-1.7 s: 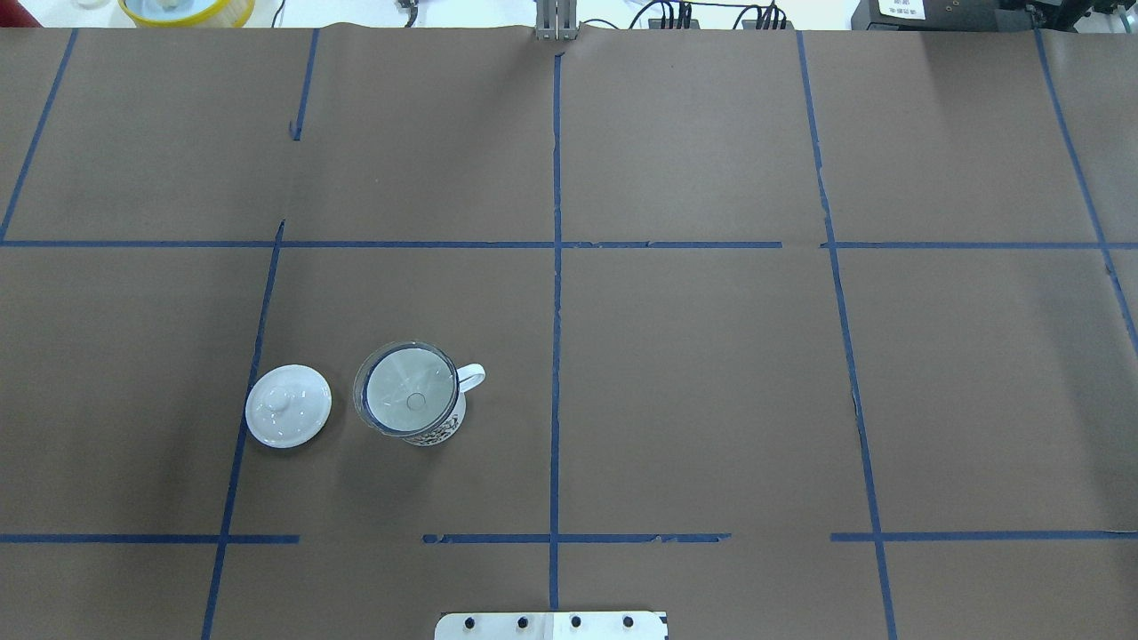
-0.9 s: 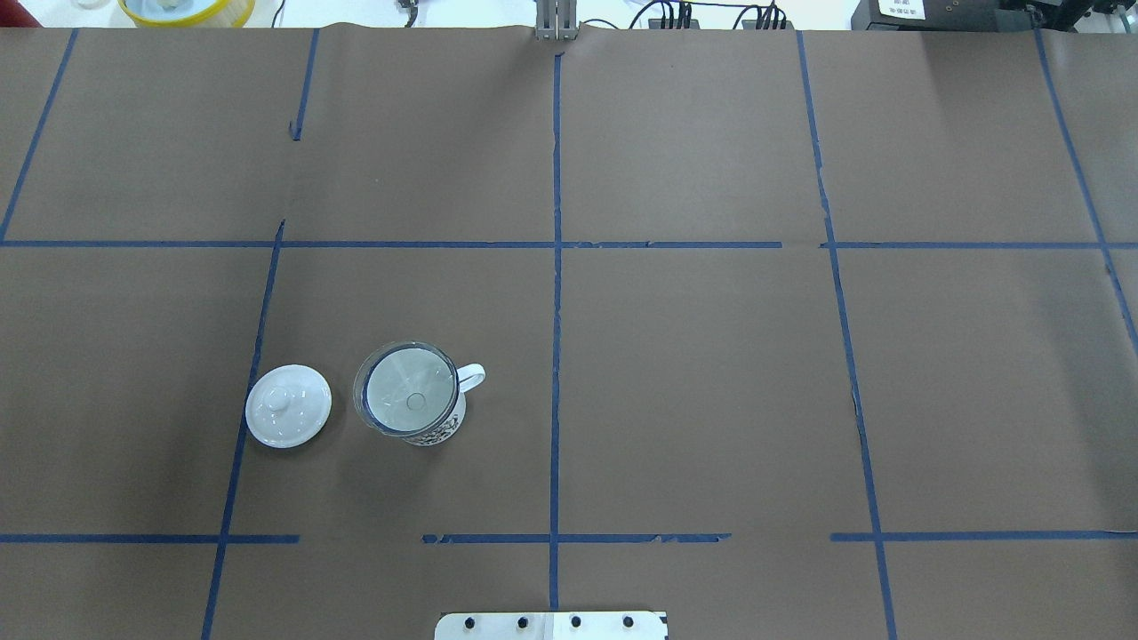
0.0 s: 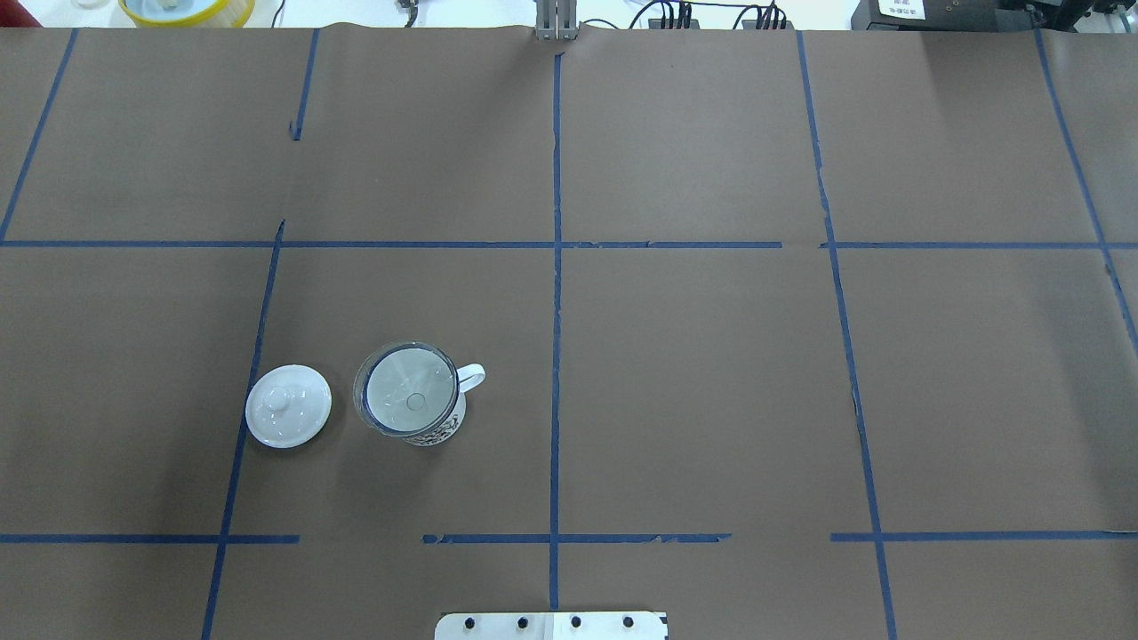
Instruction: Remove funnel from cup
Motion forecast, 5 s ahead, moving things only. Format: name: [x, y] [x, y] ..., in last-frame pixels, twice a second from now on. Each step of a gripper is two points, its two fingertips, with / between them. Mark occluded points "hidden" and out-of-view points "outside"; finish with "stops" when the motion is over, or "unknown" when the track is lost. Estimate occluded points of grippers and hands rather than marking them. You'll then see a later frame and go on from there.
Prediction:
clear glass funnel: [405, 389] [405, 389] [405, 389] [405, 389] [405, 389] [405, 389] [405, 389] [404, 393] [397, 391] [389, 347] [383, 250]
robot's left gripper: outside outside [37, 188]/[110, 154] [267, 286]/[334, 241] [365, 362]/[431, 319] [389, 379]/[453, 339] [404, 383]/[462, 347] [423, 386]/[461, 363] [443, 374]/[446, 372] [428, 331]/[431, 329] [410, 226]/[413, 224]

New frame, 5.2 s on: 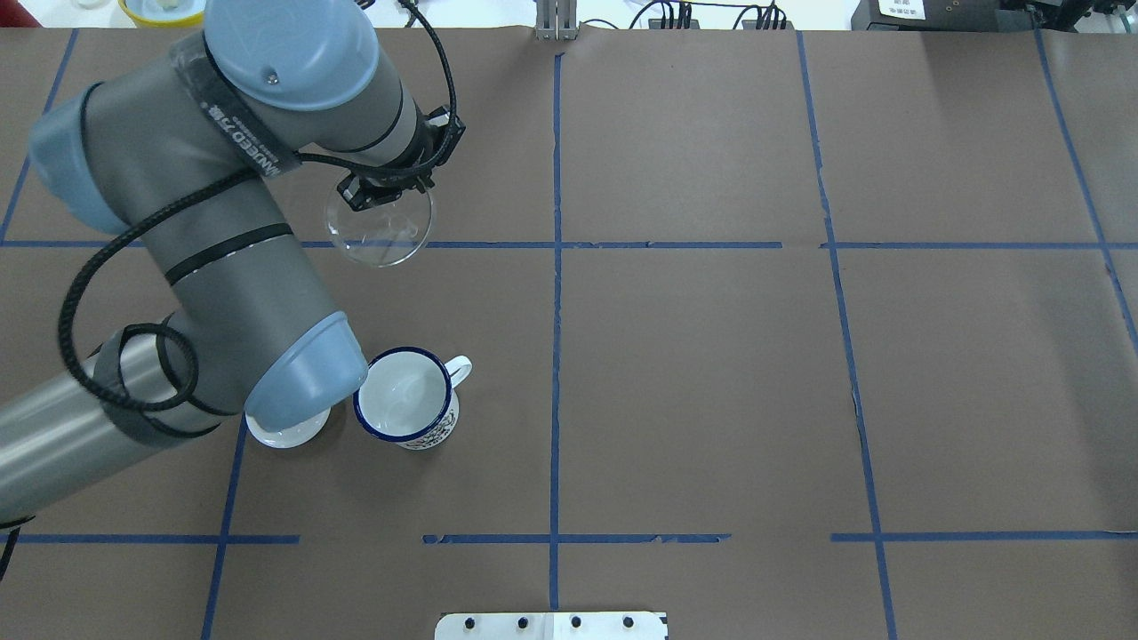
clear glass funnel: [381, 217] [381, 141] [373, 117] [382, 137] [400, 161] stops
robot's left gripper: [419, 188]/[422, 185] [413, 102]/[415, 100] [386, 82]/[387, 79] [393, 104]/[394, 101] [408, 125]/[409, 122] [403, 135]/[409, 121] [372, 176]/[399, 130] [276, 249]/[331, 209] [242, 336]/[303, 300] [264, 406]/[326, 369] [246, 427]/[307, 391]

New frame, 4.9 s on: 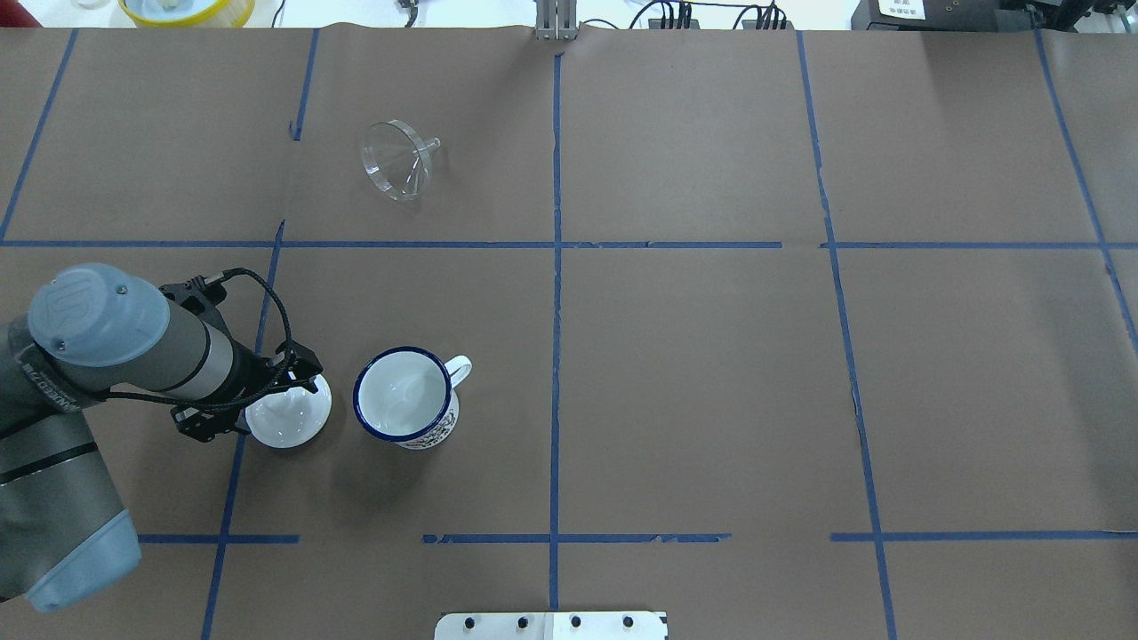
white round lid: [288, 405] [288, 405] [288, 405] [286, 407] [283, 404] [284, 400] [294, 367] [305, 334] [334, 324] [391, 366] [395, 380]
robot's left gripper: [250, 425]/[311, 388] [250, 428]/[304, 396] [252, 427]/[303, 398] [261, 423]/[297, 403] [258, 414]/[294, 394] [254, 405]/[289, 385] [259, 402]/[284, 388] [254, 374]/[278, 359] [314, 310]/[340, 290] [372, 370]/[396, 351] [376, 386]/[401, 367]

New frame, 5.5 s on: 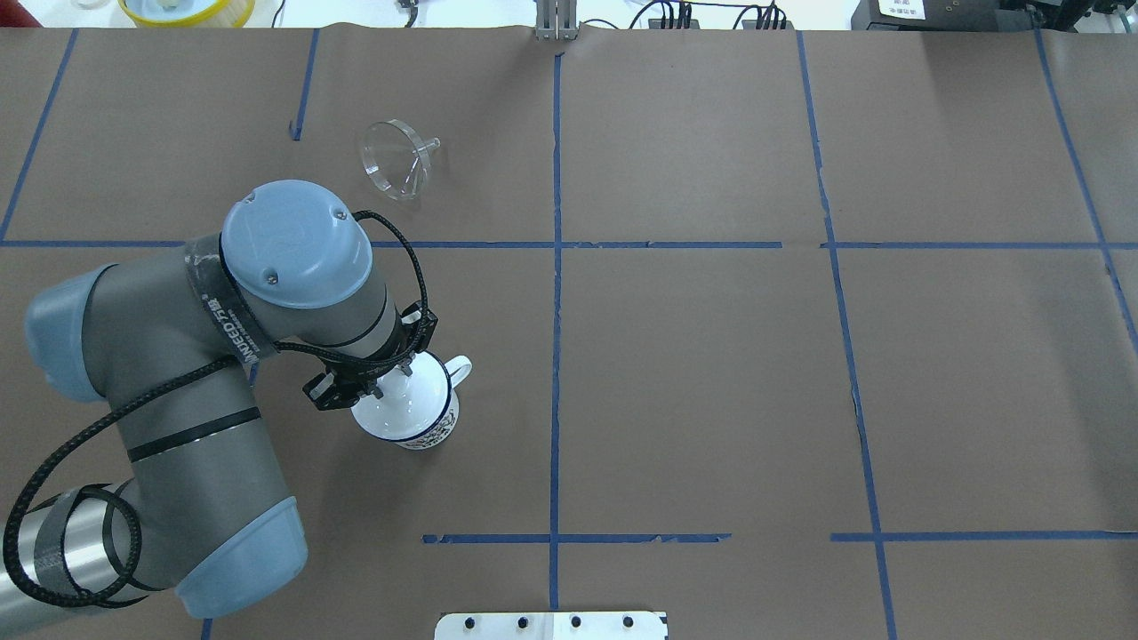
robot's left gripper: [377, 389]/[401, 371] [377, 392]/[402, 373] [378, 394]/[403, 376] [376, 396]/[402, 377] [365, 398]/[409, 366] [312, 328]/[366, 301] [124, 197]/[188, 185] outside outside outside outside

